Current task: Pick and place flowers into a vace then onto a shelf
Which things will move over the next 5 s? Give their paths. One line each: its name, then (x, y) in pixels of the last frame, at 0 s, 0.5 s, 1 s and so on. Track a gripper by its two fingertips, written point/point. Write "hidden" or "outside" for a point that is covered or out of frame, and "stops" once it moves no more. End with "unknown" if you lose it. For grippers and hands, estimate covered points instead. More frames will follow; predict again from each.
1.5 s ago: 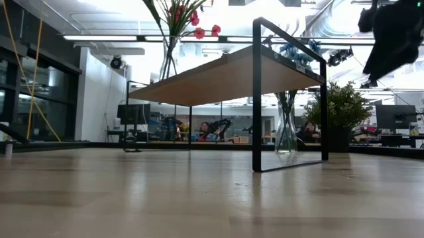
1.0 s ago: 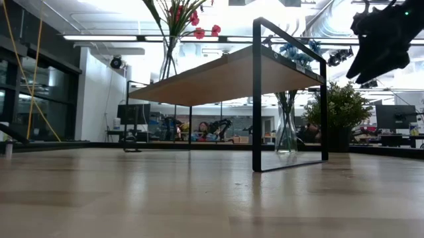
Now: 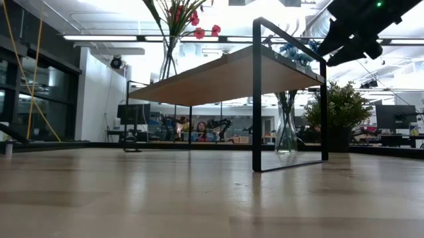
robot's right gripper: (315, 57)/(325, 65) (310, 74)/(322, 75) (322, 82)/(337, 83) (313, 86)/(328, 89) (312, 98)/(327, 103) (303, 99)/(317, 103) (298, 107)/(309, 115) (296, 103)/(305, 112) (296, 103)/(304, 111) (295, 103)/(303, 111) (296, 108)/(304, 115)

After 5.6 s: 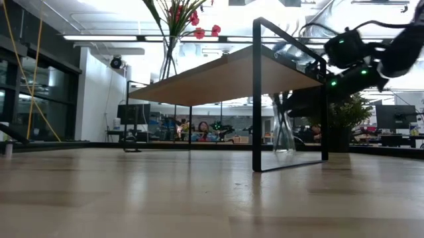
glass vase with blue flowers: (284, 99) (283, 99) (281, 99) (281, 99) (281, 99) (280, 99) (280, 99) (280, 97) (280, 81) (285, 48) (295, 24)
robot's right gripper: (278, 108)/(286, 114) (278, 128)/(289, 132) (276, 121)/(286, 125) (275, 117)/(286, 120) (271, 113)/(281, 117) (272, 115)/(282, 118) (265, 118)/(274, 121) (267, 118)/(273, 120) (269, 103)/(275, 106) (269, 63)/(274, 67) (276, 36)/(281, 40)

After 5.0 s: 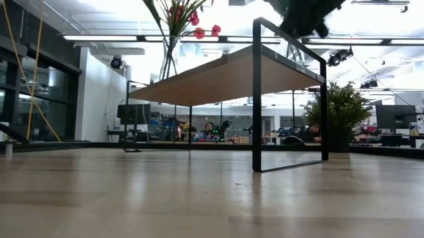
glass vase with blue flowers: (295, 24) (302, 15) (289, 10) (273, 17) (261, 20) (258, 20) (257, 20) (251, 21) (246, 21) stops
robot's right gripper: (276, 36)/(281, 40) (287, 2)/(291, 11) outside outside/(261, 5) (244, 14)/(253, 21) (241, 18)/(250, 25) (241, 19)/(251, 27) (236, 20)/(246, 28) (228, 23)/(240, 33) (226, 22)/(237, 33) (226, 24)/(240, 36)

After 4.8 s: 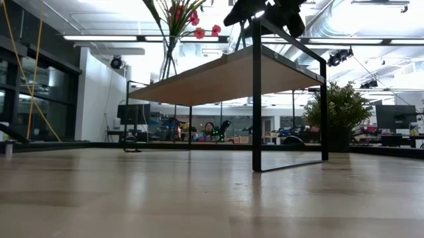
robot's right gripper: (227, 24)/(239, 36) (230, 19)/(244, 32) (233, 21)/(247, 34) (233, 21)/(247, 36) (239, 22)/(253, 37) (247, 12)/(256, 34) outside/(277, 20) outside outside outside outside

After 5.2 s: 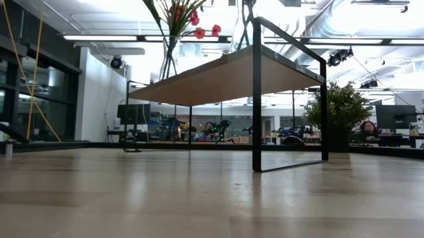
robot's left gripper: outside outside outside outside outside outside outside outside outside (94, 34)/(50, 3) (104, 61)/(71, 39)
robot's right gripper: outside outside outside outside outside outside outside/(355, 18) outside/(342, 34) (354, 4)/(333, 35) (347, 14)/(331, 43) (335, 37)/(328, 59)

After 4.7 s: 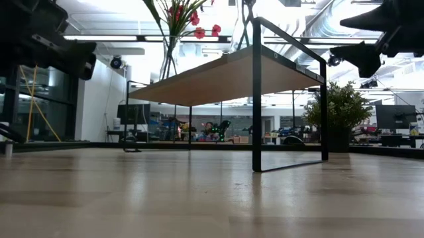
robot's left gripper: (99, 49)/(61, 22) (106, 63)/(73, 42) (102, 63)/(63, 46) (99, 61)/(58, 46) (99, 66)/(60, 44) stops
robot's right gripper: (342, 23)/(330, 48) (336, 36)/(327, 57) (340, 37)/(328, 58) (346, 38)/(329, 60) stops

